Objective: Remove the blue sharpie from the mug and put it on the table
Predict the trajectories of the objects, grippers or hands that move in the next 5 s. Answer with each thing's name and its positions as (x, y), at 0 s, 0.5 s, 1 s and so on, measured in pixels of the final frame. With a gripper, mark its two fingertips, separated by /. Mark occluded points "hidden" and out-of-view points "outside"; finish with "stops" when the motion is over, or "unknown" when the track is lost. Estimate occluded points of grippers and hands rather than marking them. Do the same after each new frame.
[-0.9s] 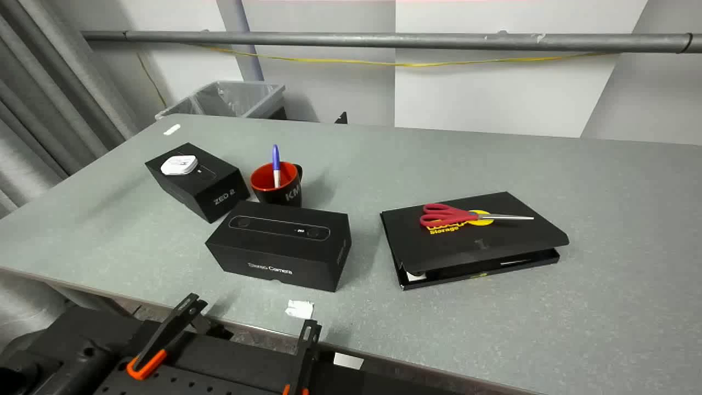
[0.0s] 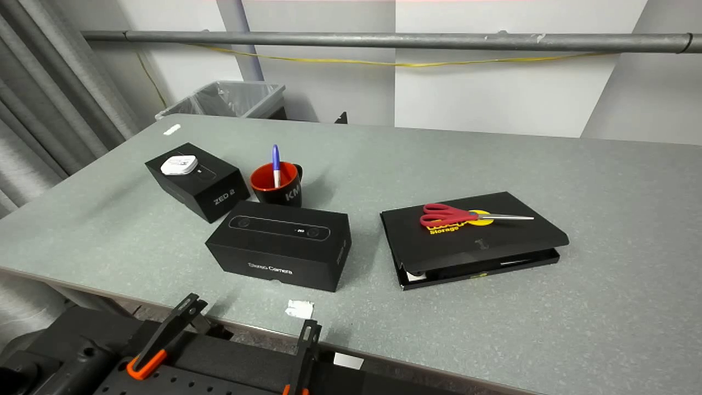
gripper: outside (157, 2)/(114, 23) (184, 18)/(139, 35) (213, 54)/(167, 68) (266, 106)/(224, 113) (265, 109)/(223, 116) (275, 124)/(235, 134) (291, 136)/(251, 144) (294, 144)/(251, 150) (296, 154)/(258, 159) (281, 160)/(269, 162)

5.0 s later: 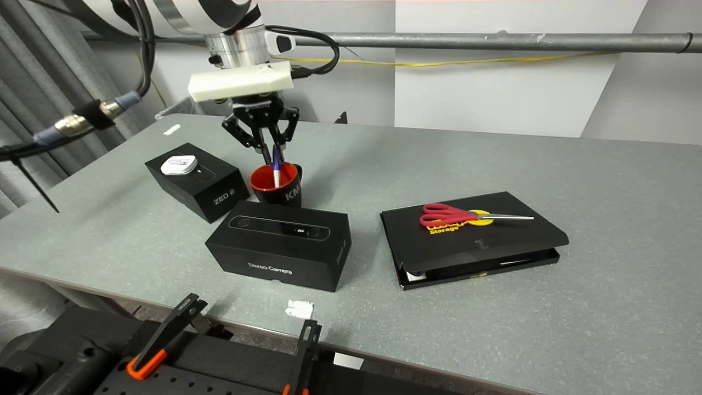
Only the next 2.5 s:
blue sharpie marker: (278, 174) (273, 173) (281, 144) (340, 151) (362, 177) (381, 203)
gripper: (281, 160)/(269, 162) (274, 158)/(267, 159) (280, 117)/(272, 119) (341, 118)/(334, 121) (361, 174)/(354, 176) (375, 148)/(347, 157)

